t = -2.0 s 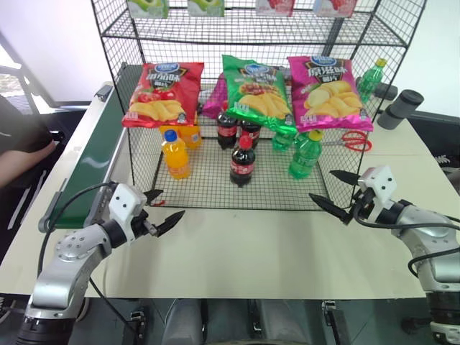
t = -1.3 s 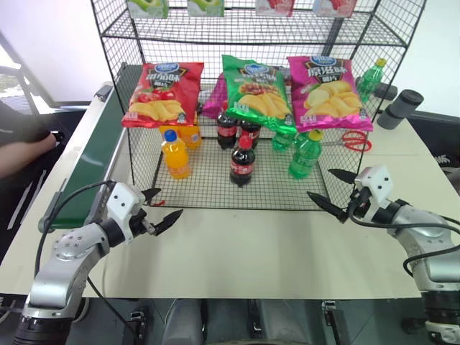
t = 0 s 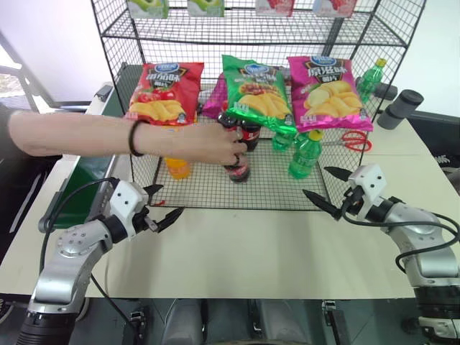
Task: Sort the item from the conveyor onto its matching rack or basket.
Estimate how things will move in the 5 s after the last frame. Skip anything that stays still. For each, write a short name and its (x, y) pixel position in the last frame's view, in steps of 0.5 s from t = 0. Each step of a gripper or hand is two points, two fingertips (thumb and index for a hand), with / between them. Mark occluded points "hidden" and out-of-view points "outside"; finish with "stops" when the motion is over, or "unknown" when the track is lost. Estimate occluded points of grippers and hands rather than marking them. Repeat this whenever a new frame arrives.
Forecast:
cola bottle with red cap: (236, 158) (132, 68) (78, 40) (121, 65) (119, 70) (114, 78) (108, 86) (102, 96) (96, 107) (88, 120) (81, 134)
left gripper: (164, 185)/(185, 207) (164, 185)/(185, 207) (154, 182)/(177, 200) (93, 165)/(127, 172) (67, 174)/(103, 174) (71, 173)/(109, 173) (73, 174)/(111, 173) (72, 175)/(110, 174) (70, 176)/(108, 175) (66, 177)/(104, 175) (53, 176)/(92, 173)
right gripper: (323, 168)/(302, 189) (322, 168)/(300, 190) (314, 166)/(293, 188) (290, 169)/(273, 191) (259, 170)/(242, 195) (237, 173)/(222, 203) stops
human hand: (240, 135)/(247, 147) (99, 6)/(119, 7) (59, 14)/(70, 14) (100, 38)/(114, 33) (37, 63)/(47, 52) outside outside outside outside outside outside

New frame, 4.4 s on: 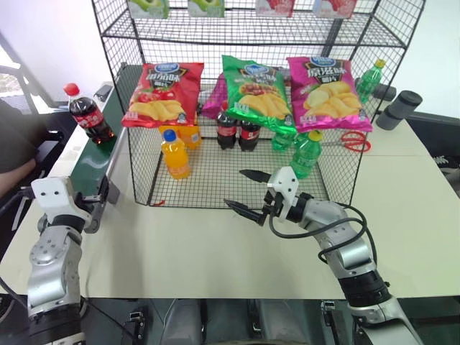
cola bottle with red cap: (90, 117) (82, 131) (73, 146) (63, 163) (54, 165) (92, 159) (176, 180) (218, 199) (223, 202) (225, 194) (238, 170)
left gripper: (68, 177)/(106, 175) (55, 176)/(94, 174) (48, 175)/(87, 172) (48, 175)/(86, 171) (49, 168)/(84, 165) (90, 166)/(121, 170) (176, 183)/(196, 201) (220, 196)/(230, 226) (225, 197)/(236, 227) (215, 188)/(227, 221) (183, 186)/(202, 211)
right gripper: (239, 171)/(224, 199) (237, 171)/(221, 200) (233, 171)/(218, 202) (232, 172)/(218, 204) (232, 172)/(218, 204) (231, 171)/(218, 205) (226, 175)/(216, 208) (223, 183)/(213, 214) (225, 186)/(214, 211) (227, 180)/(214, 203) (241, 158)/(226, 175)

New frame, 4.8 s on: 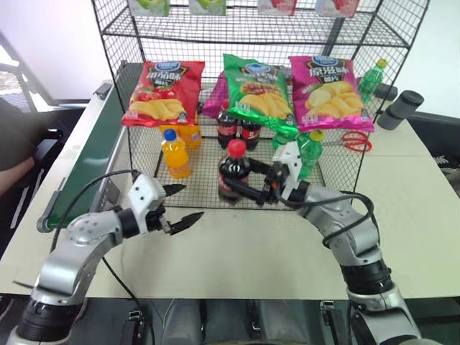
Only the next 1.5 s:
cola bottle with red cap: (234, 173) (244, 165) stops
right gripper: (239, 160)/(222, 180) (245, 154)/(232, 168) (249, 150)/(228, 162) (273, 155)/(254, 178)

